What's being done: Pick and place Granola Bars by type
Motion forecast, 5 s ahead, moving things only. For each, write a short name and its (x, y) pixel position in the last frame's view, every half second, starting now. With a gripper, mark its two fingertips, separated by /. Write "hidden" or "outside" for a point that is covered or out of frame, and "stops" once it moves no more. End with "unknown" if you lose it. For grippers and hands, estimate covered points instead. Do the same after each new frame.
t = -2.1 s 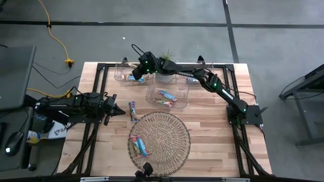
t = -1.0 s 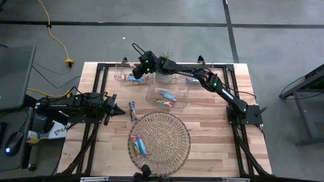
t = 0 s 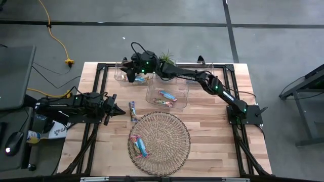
robot's right gripper: (120, 69)/(122, 65) (116, 77)/(117, 73) (124, 126)/(124, 122) (131, 126)/(133, 122) (136, 141)/(139, 136) (139, 151)/(143, 147) (141, 147)/(144, 144) (139, 146)/(142, 142) (133, 145)/(134, 141) (127, 143)/(129, 138) (137, 146)/(141, 143)

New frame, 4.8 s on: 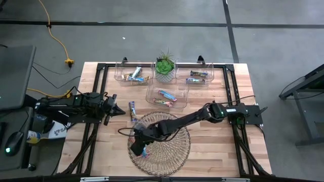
blue and pink granola bar: (142, 147) (142, 147) (142, 147) (141, 147) (141, 147) (140, 148) (138, 148) (133, 137) (128, 119) (130, 109) (142, 104)
robot's right gripper: (135, 145)/(138, 141) (138, 146)/(142, 143) (138, 144)/(142, 142) (138, 144)/(142, 141) (137, 144)/(140, 142) (137, 144)/(139, 142) (135, 143)/(136, 142) (129, 134)/(131, 133) (125, 114)/(127, 112) (124, 104)/(126, 101) (141, 98)/(142, 96)

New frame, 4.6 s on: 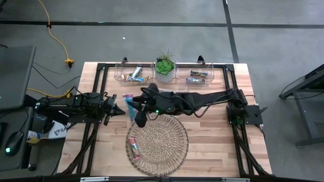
blue and pink granola bar: (131, 108) (144, 103) (158, 98) (167, 95) hidden hidden (165, 99) (165, 99) hidden hidden (165, 99)
robot's right gripper: (127, 102)/(128, 99) (143, 99)/(144, 97) (158, 93)/(158, 92) (165, 91)/(166, 90) (163, 98)/(163, 96) (162, 99)/(161, 97) (160, 100)/(160, 95) (147, 95)/(147, 90) (131, 100)/(132, 94) (128, 117)/(129, 111) (122, 131)/(123, 125)

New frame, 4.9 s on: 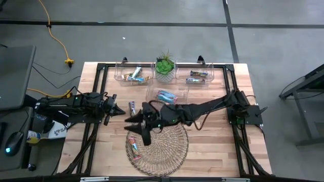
robot's right gripper: (125, 126)/(125, 120) (119, 139)/(120, 133) (126, 150)/(128, 144) (132, 147)/(130, 141) (128, 142)/(130, 137) (132, 149)/(135, 146) (132, 149)/(135, 146) (130, 146)/(135, 141) stops

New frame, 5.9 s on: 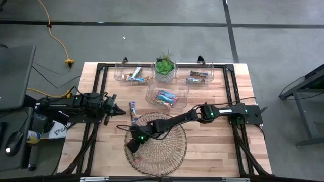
green and pink granola bar: (133, 150) (133, 150) (133, 150) (131, 151) (123, 154) (115, 144) (115, 120) (125, 90) (144, 71) (151, 68) (154, 70)
robot's right gripper: (130, 146)/(133, 143) (130, 146)/(132, 143) (130, 146)/(131, 145) (128, 148)/(130, 146) (119, 152)/(120, 151) (110, 140)/(111, 139) (113, 117)/(113, 114) (125, 84)/(126, 81) (145, 66)/(147, 63) (150, 63)/(152, 61) (152, 64)/(154, 62)

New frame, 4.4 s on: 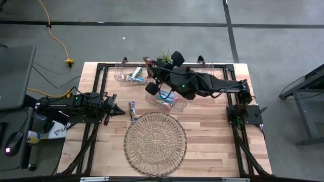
green and pink granola bar: (150, 68) (154, 70) (157, 73) (162, 80) (166, 88) (169, 94) (170, 97) hidden (171, 103) stops
robot's right gripper: (150, 63)/(152, 61) (151, 63)/(153, 61) (156, 68)/(157, 66) (162, 74)/(162, 71) (165, 87)/(165, 85) (163, 93)/(163, 91) (161, 96)/(161, 94) (161, 100)/(161, 98) (163, 103)/(163, 101) (165, 105)/(165, 102) (161, 102)/(161, 97)

